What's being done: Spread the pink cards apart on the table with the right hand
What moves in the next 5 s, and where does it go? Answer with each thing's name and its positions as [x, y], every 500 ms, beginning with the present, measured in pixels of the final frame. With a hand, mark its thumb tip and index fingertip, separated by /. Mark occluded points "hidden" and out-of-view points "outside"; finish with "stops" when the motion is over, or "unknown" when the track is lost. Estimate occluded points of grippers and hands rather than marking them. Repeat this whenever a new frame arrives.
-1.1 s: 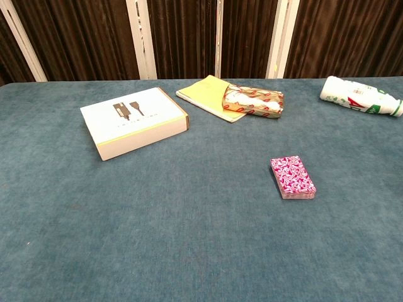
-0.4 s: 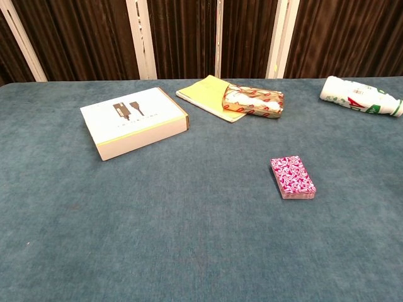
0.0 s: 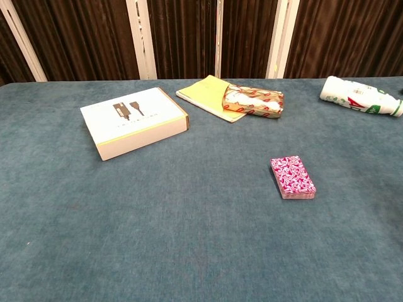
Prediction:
pink patterned card packet: [293, 175] [293, 175] [293, 175] [293, 175] [293, 175] [293, 176] [291, 177] [302, 165] [340, 165] stops
right robot hand: outside [359, 184]/[314, 126] [305, 189]/[280, 146] [308, 190]/[287, 148] [305, 194]/[287, 151] [302, 198]/[289, 157] [298, 198]/[289, 159] [311, 185]/[301, 147] [349, 185]/[339, 148] [354, 185]/[336, 142] [339, 188]/[317, 140]

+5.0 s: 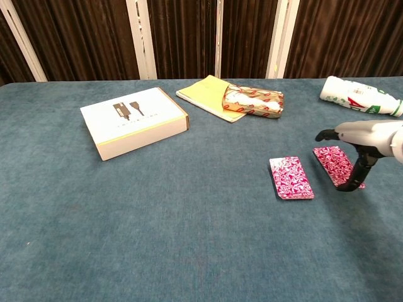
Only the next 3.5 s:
pink patterned card packet: [291, 177] [291, 177] [291, 178] [291, 180] [273, 178] [245, 184] [235, 193] [237, 197]
right robot hand: [339, 188]/[317, 140] [308, 203]/[285, 151] [296, 202]/[277, 155] [295, 201]/[281, 163] [278, 199]/[263, 160] [251, 207]/[236, 166] [242, 218]/[225, 172] [248, 224]/[224, 166]

